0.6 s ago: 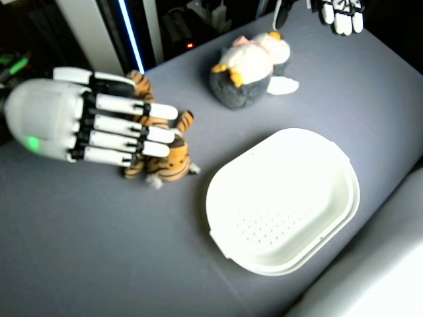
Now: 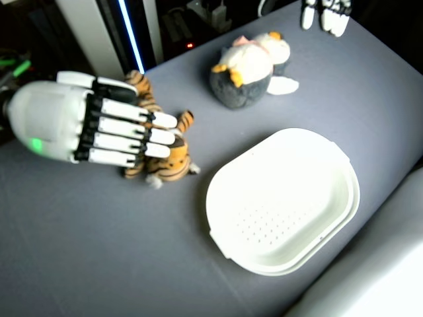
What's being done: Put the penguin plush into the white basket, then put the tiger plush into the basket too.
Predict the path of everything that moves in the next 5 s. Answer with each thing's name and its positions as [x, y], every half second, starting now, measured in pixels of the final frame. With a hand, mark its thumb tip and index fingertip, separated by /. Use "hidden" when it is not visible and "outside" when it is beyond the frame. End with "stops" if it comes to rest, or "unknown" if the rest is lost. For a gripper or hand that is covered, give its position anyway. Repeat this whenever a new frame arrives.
gray and white penguin plush: [250, 70] [273, 83] [297, 95] [320, 108] [322, 123] [324, 138] [325, 147] stops
orange striped tiger plush: [155, 133] [155, 133] [155, 133] [155, 133] [155, 134] [155, 135] [157, 141] [163, 154] [239, 186] [258, 211] [258, 211]
left robot hand: [137, 94]/[175, 122] [137, 98]/[176, 125] [138, 102]/[176, 128] [139, 106]/[177, 131] [138, 107]/[174, 120] [138, 107]/[170, 108] [141, 112]/[171, 106] [151, 124]/[177, 119] [238, 135]/[262, 124] [266, 137]/[309, 133] [143, 77]/[174, 108]
right robot hand: [261, 15]/[306, 28] [283, 30]/[324, 48] [304, 45]/[342, 67] [326, 59]/[360, 87] [312, 55]/[352, 71] [297, 50]/[343, 55] [285, 46]/[334, 46] [275, 43]/[323, 48] [286, 47]/[325, 44] [278, 44]/[328, 42] [276, 26]/[343, 9]

